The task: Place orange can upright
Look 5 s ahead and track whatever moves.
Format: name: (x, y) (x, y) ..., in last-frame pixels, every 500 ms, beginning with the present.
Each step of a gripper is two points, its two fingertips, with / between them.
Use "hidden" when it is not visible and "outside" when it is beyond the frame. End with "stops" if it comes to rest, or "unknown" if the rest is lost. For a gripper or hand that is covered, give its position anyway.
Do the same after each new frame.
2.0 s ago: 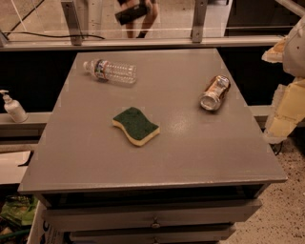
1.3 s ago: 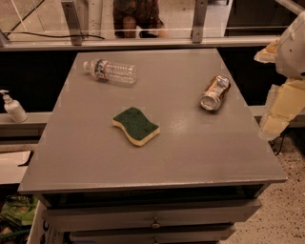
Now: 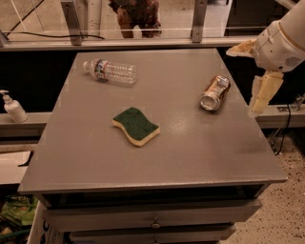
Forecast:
robot gripper: (227, 53)/(252, 115) (221, 53)/(252, 114) (211, 54)/(248, 111) (201, 51)/(245, 101) (196, 49)/(244, 94) (200, 52)/(251, 91) (203, 58)/(256, 92) (201, 67)/(255, 98) (196, 70)/(250, 98) (192, 74)/(246, 99) (189, 74)/(244, 98)

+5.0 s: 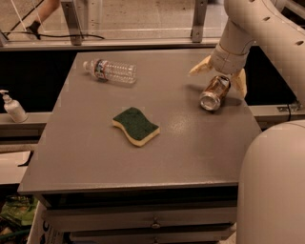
orange can: (215, 93) (214, 93) (213, 92) (211, 89) (210, 87) (209, 84) (206, 80) (211, 82) (216, 86) stops
robot gripper: (189, 74)/(244, 98) (192, 78)/(240, 97) (201, 87)/(227, 98) (200, 85)/(225, 96) (198, 83)/(224, 94) (196, 79)/(221, 90) (192, 71)/(218, 83) (194, 74)/(220, 83) (197, 80)/(221, 86) (193, 79)/(217, 85) (194, 79)/(217, 84)

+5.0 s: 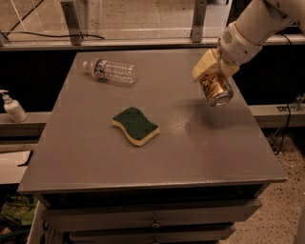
orange can: (214, 85) (214, 94) (213, 94) (217, 86) (219, 78) (216, 77) (215, 76) (213, 77) (211, 82) (211, 87) (210, 90)
robot gripper: (194, 79)/(217, 84) (195, 85)/(215, 88) (195, 84)/(213, 86) (200, 74)/(215, 75) (204, 65)/(215, 67) (202, 64)/(213, 65) (202, 65)/(211, 63) (199, 70)/(209, 62) (197, 79)/(208, 65) (197, 84)/(208, 70) (198, 87)/(209, 72)

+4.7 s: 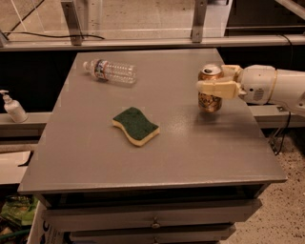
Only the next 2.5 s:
orange can: (211, 88) (210, 91) (212, 92) (213, 93) (215, 97) (215, 97)
robot gripper: (197, 86)/(208, 71) (198, 88)/(209, 73) (199, 89)/(211, 75) (201, 89)/(213, 76) (203, 98)/(218, 72) (216, 103)/(231, 70)

